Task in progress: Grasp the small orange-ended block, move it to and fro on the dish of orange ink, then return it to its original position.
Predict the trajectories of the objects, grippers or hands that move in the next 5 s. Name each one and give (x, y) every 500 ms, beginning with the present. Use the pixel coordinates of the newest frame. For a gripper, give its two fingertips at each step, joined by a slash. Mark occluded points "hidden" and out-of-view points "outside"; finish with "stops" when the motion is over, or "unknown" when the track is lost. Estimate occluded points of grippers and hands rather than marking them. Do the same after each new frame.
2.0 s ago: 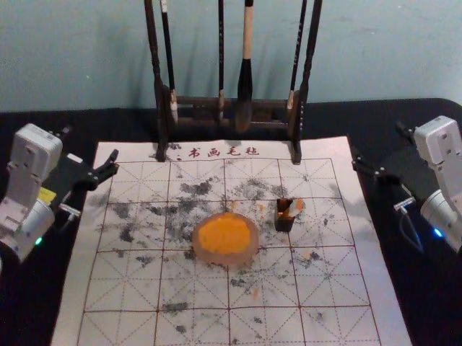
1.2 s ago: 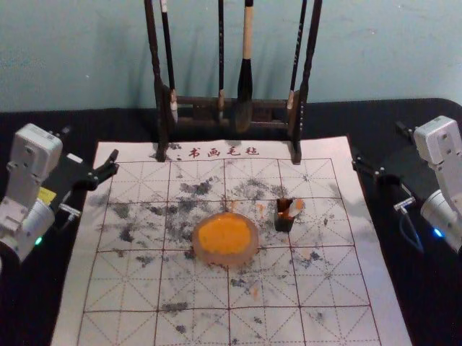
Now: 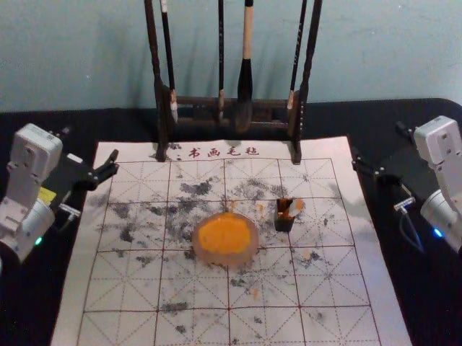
robot's right gripper: (355, 147)/(397, 124) (338, 180)/(378, 157) (303, 222)/(339, 196) (276, 212)/(315, 190) (273, 202)/(312, 186) (269, 201)/(308, 186) (269, 201)/(308, 186) (276, 198)/(301, 188) (286, 195)/(293, 192) (287, 195)/(293, 193) (286, 190)/(292, 188)

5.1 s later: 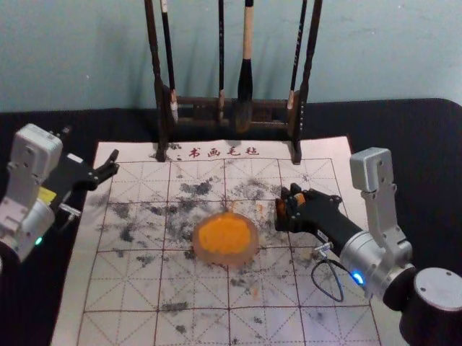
orange-ended ink block: (292, 204) (290, 191) (285, 173) (259, 177) (238, 195) (229, 209) (227, 211) (227, 212) (231, 217) (236, 223) (235, 227)
robot's right gripper: (286, 188)/(291, 186) (284, 174)/(289, 171) (279, 153)/(284, 149) (245, 164)/(248, 159) (221, 186)/(223, 180) (214, 200)/(216, 194) (213, 202)/(214, 197) (212, 204)/(214, 198) (219, 206)/(220, 200) (224, 214)/(225, 208) (221, 223)/(222, 217)

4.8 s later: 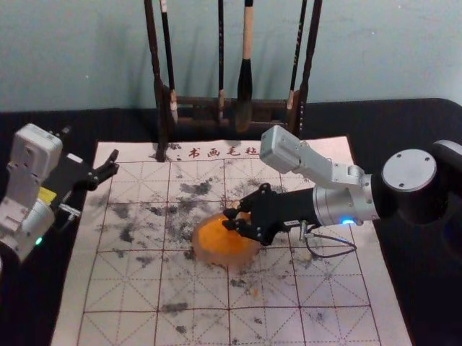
orange-ended ink block: (239, 227) (230, 228) (221, 229) (219, 224) (227, 216) (235, 215) (237, 225) (231, 227) (222, 227) (219, 219) (230, 216)
robot's right gripper: (224, 222)/(225, 216) (215, 225)/(216, 219) (204, 223)/(205, 217) (202, 216)/(203, 210) (212, 211)/(213, 205) (222, 209)/(223, 203) (223, 218)/(224, 212) (214, 224)/(215, 218) (206, 224)/(206, 218) (204, 214)/(205, 208) (215, 208)/(216, 203)

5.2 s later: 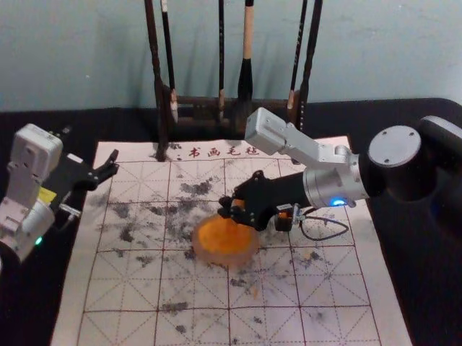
orange-ended ink block: (235, 214) (236, 228) (227, 235) (219, 231) (220, 220) (226, 214) (237, 203) (254, 190) (278, 187) (293, 193) (292, 195)
robot's right gripper: (219, 209)/(220, 203) (222, 223)/(222, 217) (212, 232)/(212, 225) (202, 228)/(203, 222) (205, 213)/(206, 207) (211, 209)/(212, 203) (217, 199)/(219, 193) (240, 177)/(243, 172) (266, 177)/(270, 172) (283, 182)/(287, 178) (280, 182)/(284, 178)

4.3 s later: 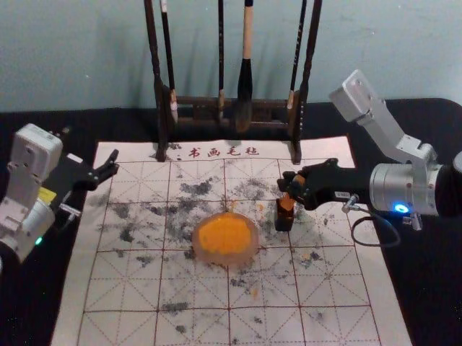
orange-ended ink block: (293, 192) (292, 194) (292, 196) (291, 197) (287, 201) (284, 204) (285, 206) (285, 208) (287, 208) (289, 207) (291, 206)
robot's right gripper: (280, 180)/(284, 176) (283, 184)/(286, 180) (280, 182)/(284, 179) (279, 185)/(282, 181) (273, 190)/(277, 186) (271, 195)/(274, 191) (272, 198)/(276, 194) (272, 198)/(276, 194) (265, 204)/(280, 187) (260, 211)/(286, 182) (272, 164)/(303, 134)

